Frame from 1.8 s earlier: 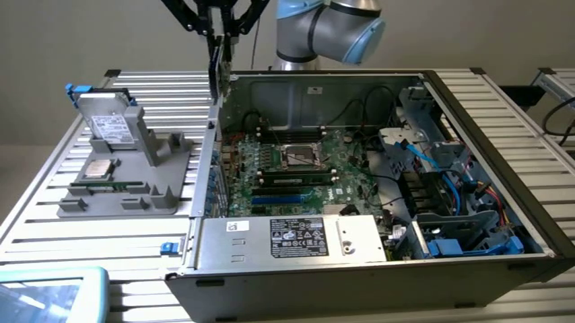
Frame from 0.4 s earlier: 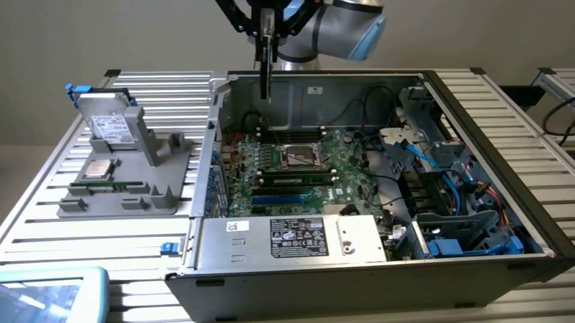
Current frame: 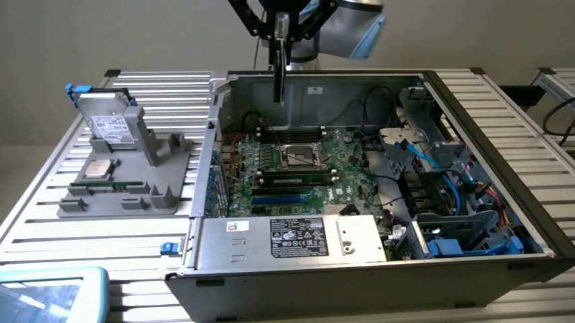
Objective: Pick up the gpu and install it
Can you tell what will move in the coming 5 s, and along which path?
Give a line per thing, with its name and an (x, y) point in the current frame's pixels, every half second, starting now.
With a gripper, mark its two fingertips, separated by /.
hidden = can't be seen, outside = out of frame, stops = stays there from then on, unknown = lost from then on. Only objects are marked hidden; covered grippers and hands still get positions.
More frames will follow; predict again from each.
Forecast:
graphics card with black cooler: (280, 68) (296, 73) (309, 76) (318, 76) (317, 76) (316, 76) (316, 75) (314, 75) stops
gripper: (284, 61)/(273, 60) (299, 68)/(288, 67) (315, 72)/(303, 71) (321, 73)/(310, 72) (321, 73)/(310, 72) (321, 73)/(310, 72) (320, 73)/(309, 73) (319, 73)/(308, 73) stops

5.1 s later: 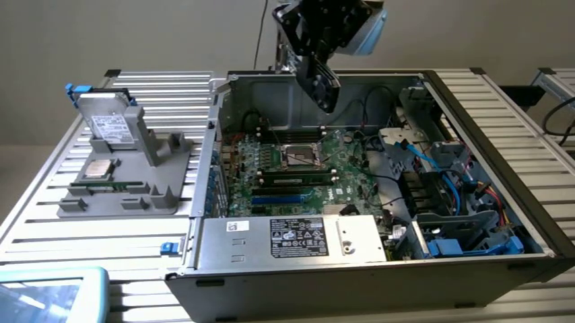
gripper: (315, 72)/(305, 74) (313, 72)/(304, 75) (312, 72)/(304, 76) (312, 73)/(304, 77) (312, 74)/(304, 78) (311, 74)/(305, 79) (311, 75)/(306, 80) (311, 76)/(306, 81) (310, 77)/(307, 83) stops

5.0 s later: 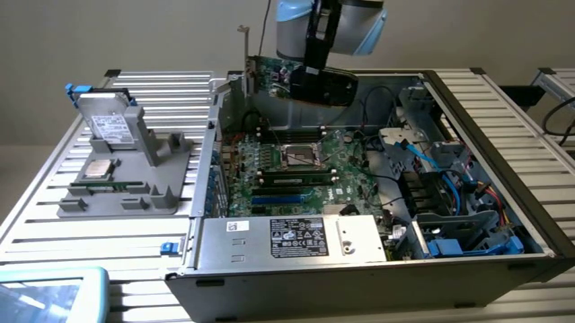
graphics card with black cooler: (301, 80) (302, 82) (303, 84) (304, 85) (305, 86) (306, 87) (308, 89) (307, 92) (305, 95) (304, 98) (303, 101)
gripper: (310, 79)/(309, 85) (310, 80)/(310, 87) (311, 81)/(312, 88) (312, 82)/(313, 88) (312, 82)/(313, 88) (317, 83)/(319, 89) (317, 84)/(318, 90) (317, 86)/(318, 93) (315, 90)/(316, 96) (312, 93)/(314, 100) (311, 97)/(313, 104)

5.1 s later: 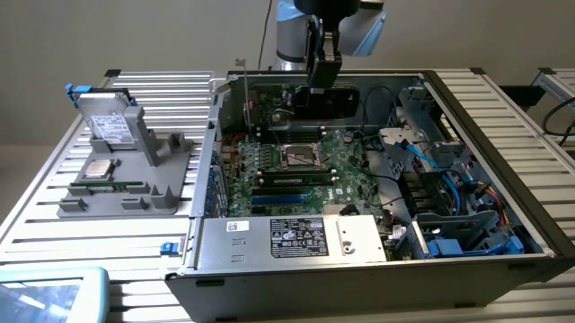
graphics card with black cooler: (303, 102) (302, 107) (300, 110) (298, 113) (295, 118) (293, 124) (290, 129) (288, 132) stops
gripper: (311, 98)/(313, 105) (310, 103)/(312, 109) (309, 106)/(311, 112) (305, 109)/(306, 116) (301, 113)/(302, 120) (298, 118)/(299, 125) (297, 124)/(298, 131) (297, 127)/(297, 134) stops

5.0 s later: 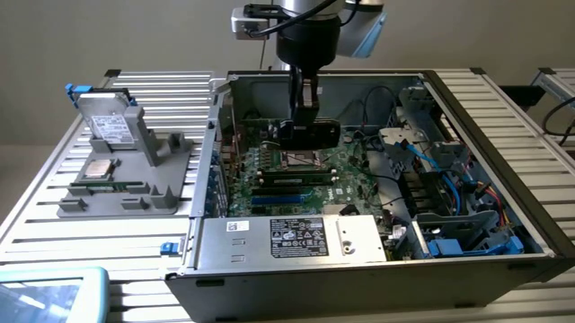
graphics card with black cooler: (287, 135) (287, 137) (286, 138) (285, 140) (283, 142) (282, 146) (282, 150) (283, 154) (283, 156) (282, 159) (281, 165)
gripper: (296, 130)/(296, 137) (296, 132)/(296, 139) (295, 133)/(296, 140) (293, 135)/(294, 142) (291, 136)/(291, 143) (291, 140)/(292, 147) (291, 145)/(292, 152) (291, 149)/(292, 156) (291, 150)/(291, 158) (290, 153)/(291, 160) (290, 160)/(291, 167)

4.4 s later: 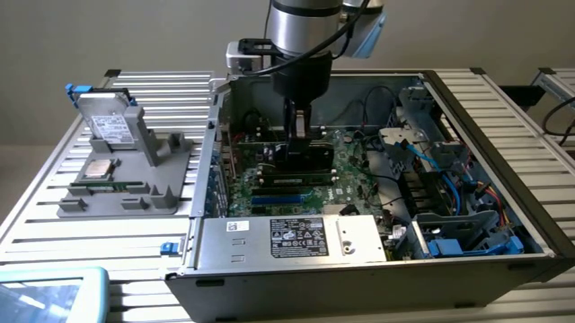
graphics card with black cooler: (282, 158) (281, 164) (281, 170) (279, 174) (277, 176) (275, 179) (273, 180) stops
gripper: (291, 152)/(291, 160) (290, 158)/(291, 166) (290, 165)/(291, 173) (289, 170)/(289, 177) (286, 173)/(286, 181) (284, 175)/(285, 183) (282, 176)/(282, 184) stops

